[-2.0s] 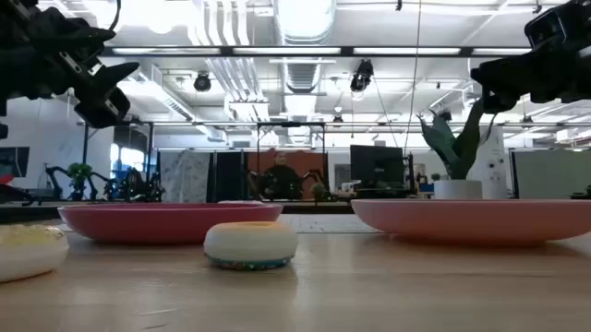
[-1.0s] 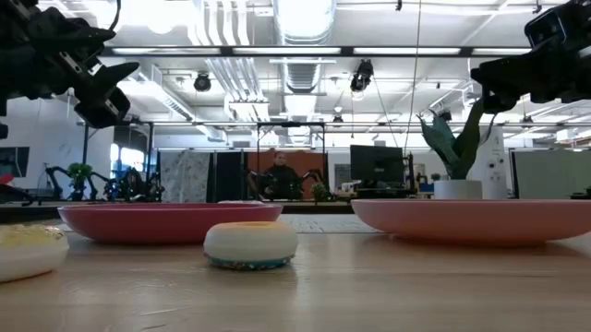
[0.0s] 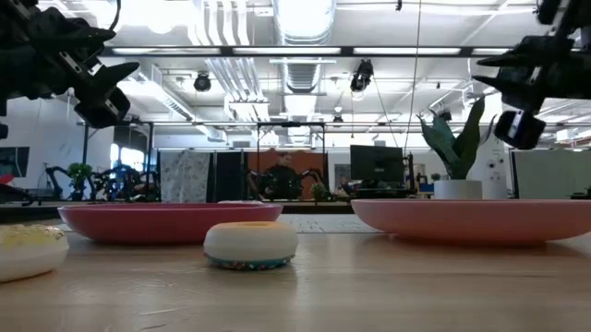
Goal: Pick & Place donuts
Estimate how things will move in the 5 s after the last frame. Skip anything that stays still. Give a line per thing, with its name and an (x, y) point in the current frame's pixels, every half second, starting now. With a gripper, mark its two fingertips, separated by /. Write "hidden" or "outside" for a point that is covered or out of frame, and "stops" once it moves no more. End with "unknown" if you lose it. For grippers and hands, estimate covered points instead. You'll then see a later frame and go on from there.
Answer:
large chocolate-glazed donut: hidden hidden hidden hidden hidden hidden hidden (480, 137) (513, 171) (502, 202) (483, 211)
robot's right gripper: (477, 68)/(474, 77) (455, 82)/(454, 89) (504, 121)/(509, 130) outside outside outside outside (494, 129)/(494, 130) (524, 210)/(523, 214) (516, 175)/(506, 184) (452, 159)/(465, 156)

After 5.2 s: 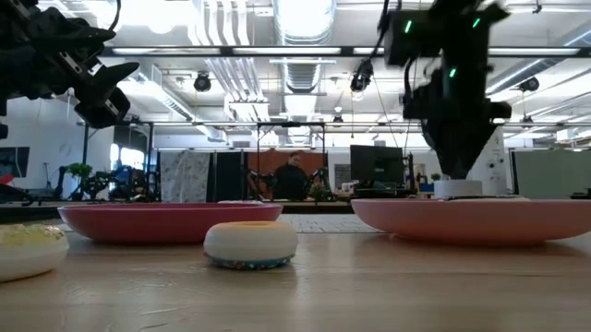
large chocolate-glazed donut: (483, 211) (483, 211) (483, 211) (483, 211) (484, 210) (492, 210) (500, 211) stops
large pink-frosted donut: hidden hidden hidden (392, 144) (393, 171) (397, 200) (401, 207) stops
robot's left gripper: (132, 75)/(116, 51) (132, 75)/(116, 51) (132, 75)/(116, 51) (132, 75)/(116, 51) (132, 75)/(116, 51) (132, 75)/(116, 51) (132, 75)/(116, 51) (143, 69)/(131, 44) (156, 65)/(153, 44) (180, 68)/(183, 49) (209, 161)/(220, 150)
robot's right gripper: (448, 175)/(465, 171) (413, 192)/(433, 194) (421, 221)/(433, 220) (391, 152)/(391, 152) (391, 192)/(392, 192) (406, 194)/(413, 200) (366, 122)/(377, 136) (338, 101)/(351, 117) (328, 112)/(340, 125) (316, 107)/(330, 121) (317, 108)/(330, 121)

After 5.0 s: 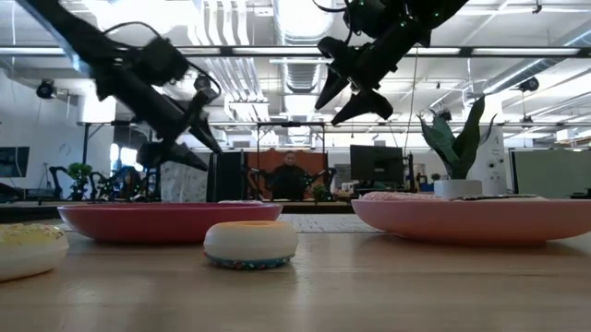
large lavender donut with chocolate drizzle: (240, 210) (240, 210) (240, 210) (241, 209) (243, 200) (223, 180) (203, 160) (276, 147) (340, 129) (365, 108) (369, 114)
robot's left gripper: (210, 163)/(221, 152) (221, 186)/(234, 179) (224, 201)/(236, 193) (227, 213)/(238, 209) (244, 192)/(244, 192) (232, 153)/(232, 152) (206, 159)/(206, 159) (281, 150)/(281, 150) (337, 124)/(337, 124) (356, 106)/(356, 106) (359, 113)/(359, 113)
robot's right gripper: (317, 108)/(330, 121) (320, 110)/(334, 123) (323, 113)/(336, 125) (324, 114)/(337, 125) (326, 115)/(339, 126) (338, 110)/(350, 121) (346, 113)/(357, 123) (365, 98)/(375, 107) (398, 102)/(408, 122) (383, 82)/(390, 110) (373, 94)/(382, 122)

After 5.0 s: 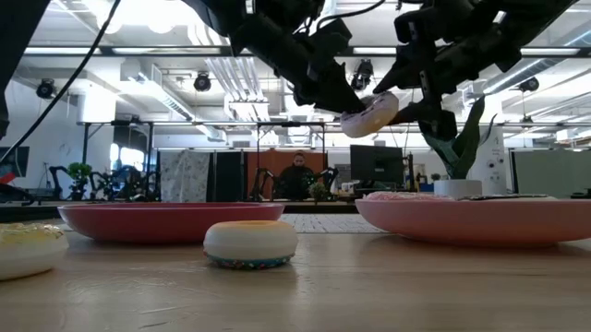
large lavender donut with chocolate drizzle: (369, 114) (373, 117) (409, 122) (492, 123) (513, 154) (534, 186) (542, 187) stops
light pink plate: (488, 221) (488, 221) (488, 221) (488, 221) (488, 222) (489, 223) (500, 224) stops
robot's left gripper: (359, 113)/(359, 113) (361, 111)/(363, 109) (339, 125)/(348, 119) (301, 101)/(307, 86) (250, 78)/(254, 43) (243, 64)/(248, 27) (242, 63)/(246, 27) (192, 112)/(191, 87) (155, 139)/(169, 131) (137, 184)/(150, 176) (147, 210)/(160, 205)
robot's right gripper: (373, 94)/(382, 122) (379, 108)/(381, 116) (401, 118)/(402, 119) (494, 108)/(495, 110) (502, 168)/(504, 170) (547, 175)/(559, 197) (541, 152)/(555, 176) (477, 93)/(485, 119) (457, 109)/(465, 133) (453, 109)/(461, 133) (443, 112)/(452, 134)

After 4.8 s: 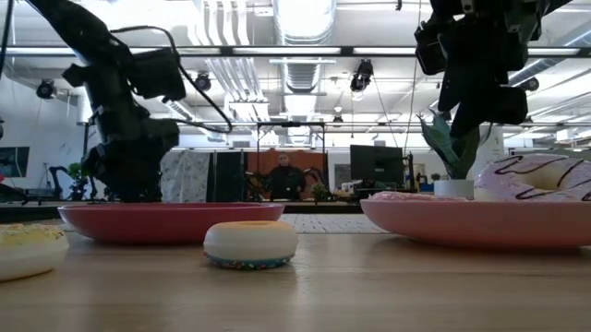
small pink-frosted donut: hidden hidden hidden (188, 185) (177, 208) (173, 216) stops
robot's left gripper: (142, 204)/(156, 198) (147, 215)/(155, 212) (182, 173)/(182, 173) (191, 182)/(191, 182) (173, 193)/(176, 193) (131, 150)/(132, 142) outside outside outside outside outside
robot's right gripper: (442, 113)/(452, 135) (443, 111)/(453, 134) (439, 97)/(448, 121) (431, 95)/(440, 118) (431, 96)/(441, 118) (431, 96)/(441, 118) (432, 97)/(440, 119) (428, 97)/(437, 118) (427, 96)/(436, 118) (423, 93)/(431, 115) (420, 94)/(429, 115)

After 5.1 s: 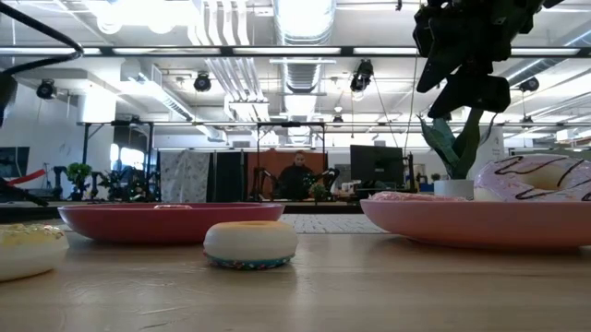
small red-frosted donut: hidden hidden (46, 63) hidden (197, 5) (202, 2) (204, 1) (207, 2) (226, 31) (250, 130) (230, 169)
robot's left gripper: outside outside (91, 34)/(91, 34) outside (201, 14)/(201, 14) (207, 16)/(207, 16) (209, 12)/(209, 12) (208, 4)/(208, 4) (218, 54)/(221, 30) (180, 32)/outside outside
robot's right gripper: (420, 94)/(429, 115) (419, 93)/(428, 115) outside/(365, 25) outside outside outside outside (216, 8)/(212, 9) (244, 28)/(243, 29) (270, 134)/(271, 135) (222, 192)/(224, 195)

